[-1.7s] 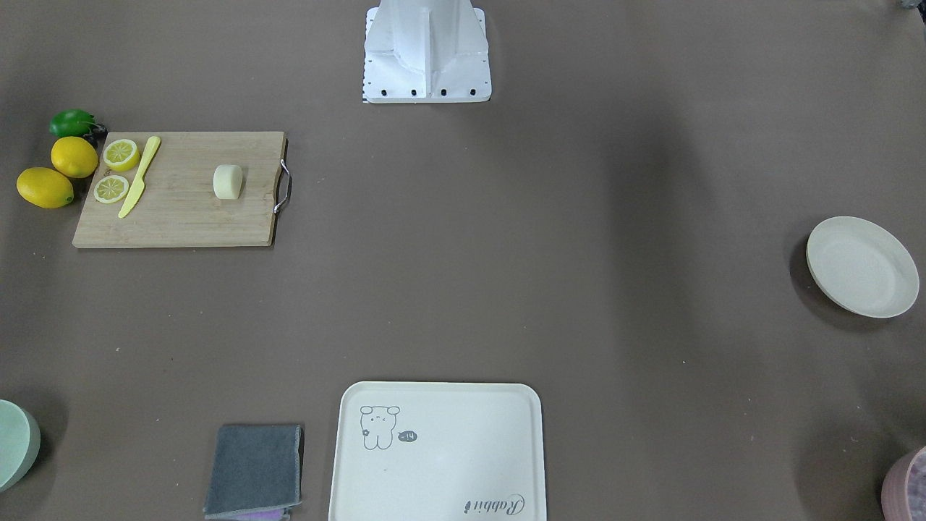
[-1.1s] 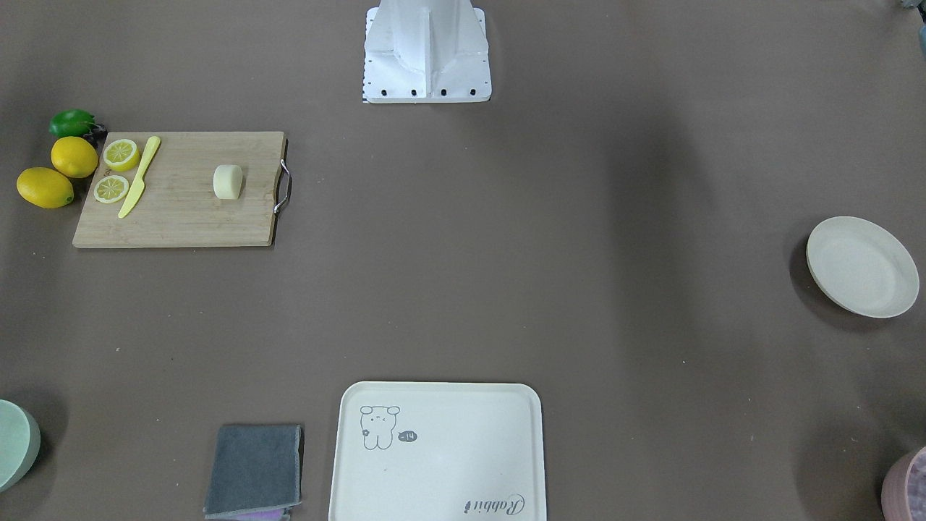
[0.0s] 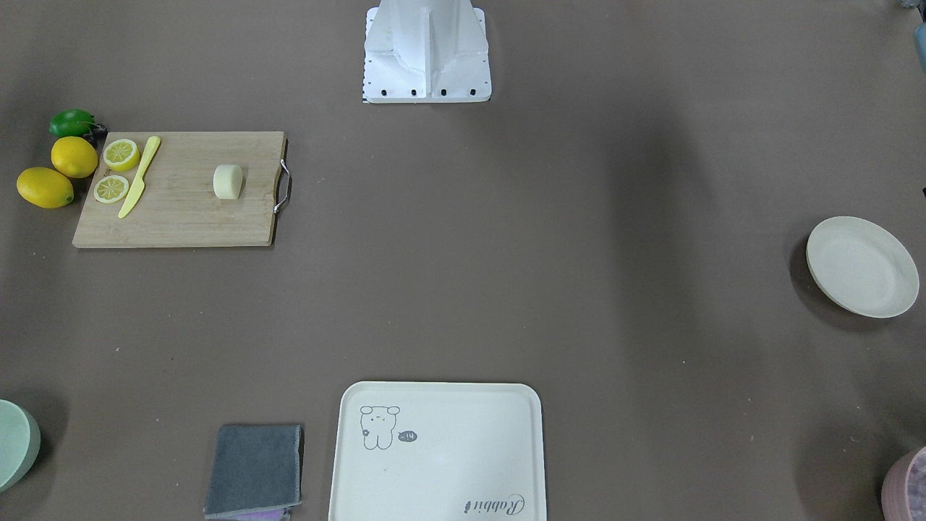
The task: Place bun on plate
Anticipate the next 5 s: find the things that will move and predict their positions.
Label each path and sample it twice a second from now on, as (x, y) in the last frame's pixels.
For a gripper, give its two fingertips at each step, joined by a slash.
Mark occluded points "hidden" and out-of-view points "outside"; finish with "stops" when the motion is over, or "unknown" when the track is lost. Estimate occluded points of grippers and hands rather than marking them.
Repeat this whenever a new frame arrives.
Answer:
robot's left gripper: outside outside/(924, 194) outside/(923, 190) outside/(921, 191) outside/(920, 196) outside outside/(912, 249) outside/(895, 250) (923, 254)/(889, 250) (914, 256)/(876, 250) (907, 256)/(879, 252)

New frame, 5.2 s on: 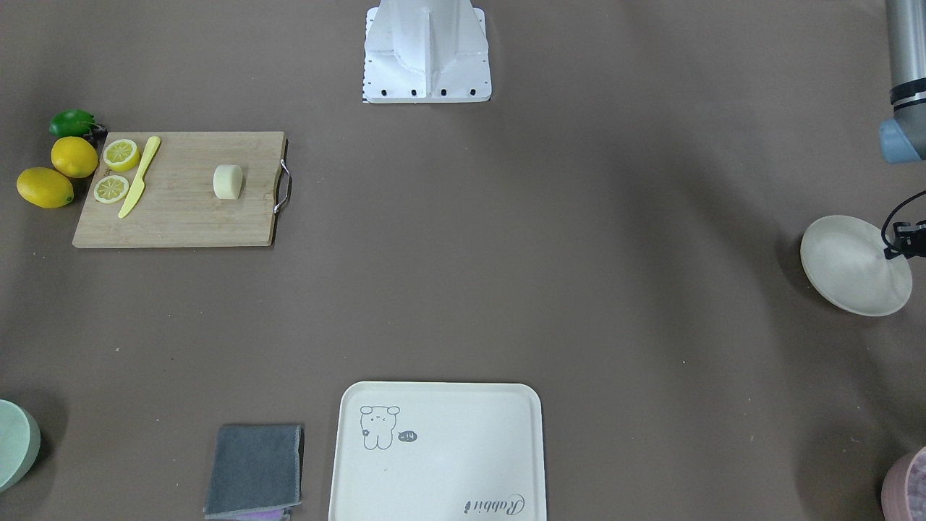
round cream plate: (857, 265) (814, 266) (765, 266) (615, 266) (499, 261) (441, 248) (420, 242) stops
pale steamed bun: (227, 181) (227, 181) (227, 181) (227, 181) (227, 181) (227, 181) (227, 181) (237, 184) (253, 190) hidden hidden
robot's left gripper: (900, 256)/(883, 254) (889, 265)/(886, 265) (824, 264)/(822, 264) (663, 258)/(661, 258) (540, 248)/(538, 248) (484, 233)/(482, 233) (473, 227)/(471, 228) (475, 226)/(468, 227) (498, 228)/(460, 231) (563, 228)/(518, 231) (626, 234)/(581, 237)
robot's right gripper: outside outside outside (82, 159)/(19, 176) (179, 166)/(123, 174) (230, 172)/(180, 177) (248, 180)/(202, 184) (250, 185)/(218, 188) (253, 190)/(245, 191) (310, 216)/(300, 217) (392, 248)/(382, 249)

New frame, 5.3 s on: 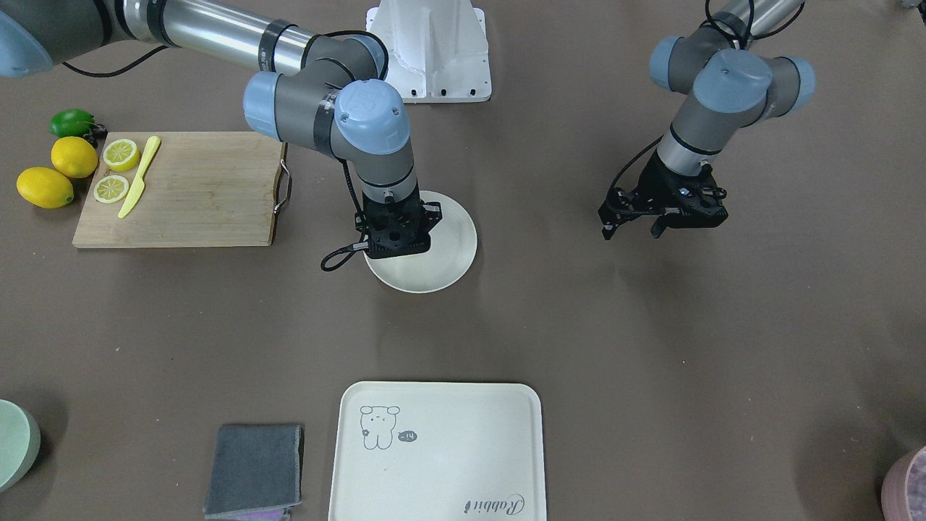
robot's left gripper: (651, 235)/(607, 236) (669, 238)/(624, 237) (670, 238)/(625, 237) (671, 236)/(626, 234) (745, 250)/(696, 245) (886, 231)/(832, 224) (920, 205)/(867, 201) (922, 200)/(871, 195) outside/(889, 186) outside/(899, 182) outside/(897, 179)
robot's right gripper: (412, 247)/(401, 249) (423, 241)/(409, 243) (431, 238)/(405, 241) (438, 239)/(393, 244) (333, 265)/(276, 276) (132, 264)/(68, 283) outside outside outside stops

